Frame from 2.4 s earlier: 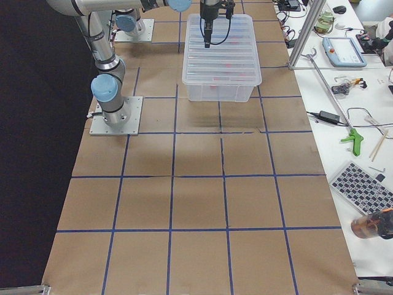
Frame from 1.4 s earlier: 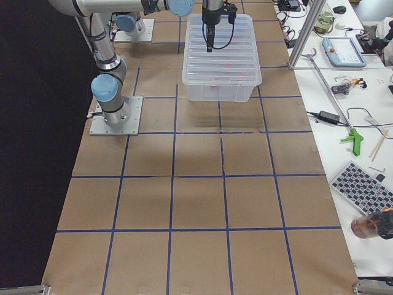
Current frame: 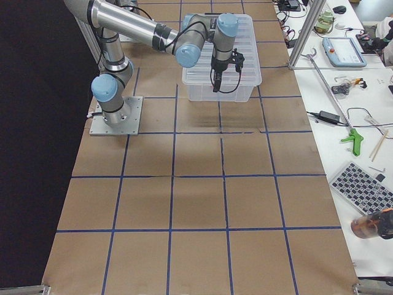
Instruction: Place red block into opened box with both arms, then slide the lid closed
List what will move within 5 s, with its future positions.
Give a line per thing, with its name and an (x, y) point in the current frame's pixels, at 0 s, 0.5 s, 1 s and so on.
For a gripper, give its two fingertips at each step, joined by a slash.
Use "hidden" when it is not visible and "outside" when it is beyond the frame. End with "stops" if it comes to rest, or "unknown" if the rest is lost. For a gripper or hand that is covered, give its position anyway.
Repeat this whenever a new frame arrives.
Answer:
clear plastic box lid: (221, 48) (221, 48) (221, 49) (221, 52) (222, 55) (221, 60) (221, 67) (220, 71) (220, 74) stops
robot's left gripper: outside outside outside outside outside outside outside outside outside outside (225, 3)/(212, 2)
robot's right gripper: (216, 77)/(215, 91) (213, 80)/(212, 94) (215, 83)/(214, 96) (216, 85)/(217, 99) (217, 89)/(219, 102) (216, 98)/(218, 112) (215, 106)/(215, 121) (213, 112)/(213, 127) (212, 116)/(213, 131) (212, 117)/(212, 132) (217, 108)/(218, 123)

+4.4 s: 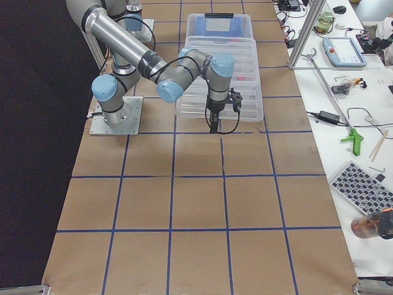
robot's left gripper: outside (225, 1)/(212, 1) (226, 11)/(213, 10) (226, 17)/(214, 16) (223, 22)/(211, 22) (221, 25)/(210, 25) (219, 25)/(214, 25) (219, 11)/(214, 11) outside (213, 3)/(208, 4) (216, 18)/(211, 18)
robot's right gripper: (212, 117)/(212, 133) (216, 111)/(217, 126) (219, 82)/(219, 96) (214, 55)/(214, 66) (210, 39)/(209, 51) stops

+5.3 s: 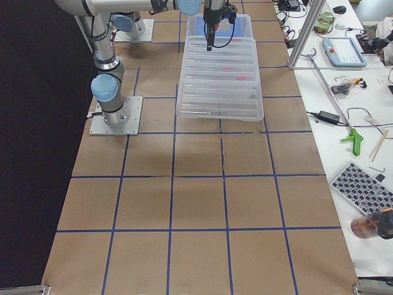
robot's left gripper: (217, 26)/(211, 26) (217, 38)/(212, 38) (218, 43)/(212, 43) (222, 41)/(210, 41) (222, 26)/(208, 26) (220, 5)/(206, 7) outside outside outside stops
robot's right gripper: (209, 39)/(209, 51) (209, 39)/(209, 51) (209, 39)/(209, 51) (208, 38)/(208, 51) (209, 40)/(209, 52) (213, 48)/(213, 60) (216, 69)/(217, 82) (214, 98)/(216, 113) (208, 119)/(209, 135) (206, 124)/(205, 140) (206, 124)/(202, 140)

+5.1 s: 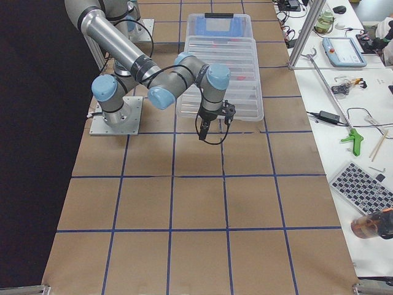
clear plastic box lid: (220, 77) (221, 75) (221, 73) (222, 71) (221, 67) (221, 64) (221, 61) (220, 57) (220, 54) (220, 52) (220, 50)
robot's right gripper: (205, 124)/(202, 139) (205, 122)/(201, 137) (206, 118)/(202, 134) (208, 114)/(204, 129) (208, 110)/(204, 126) (208, 106)/(204, 122) (208, 100)/(204, 115) (208, 96)/(203, 110) (208, 93)/(203, 108) (208, 90)/(204, 104) (209, 88)/(204, 102)

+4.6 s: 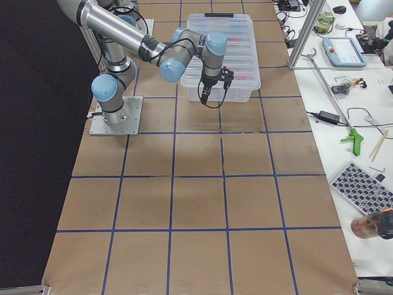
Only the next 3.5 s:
robot's right gripper: (208, 89)/(204, 103) (209, 87)/(204, 101) (211, 84)/(207, 98) (217, 67)/(213, 82) (214, 40)/(211, 53) (210, 32)/(207, 44) (209, 33)/(208, 45) (210, 35)/(208, 47)

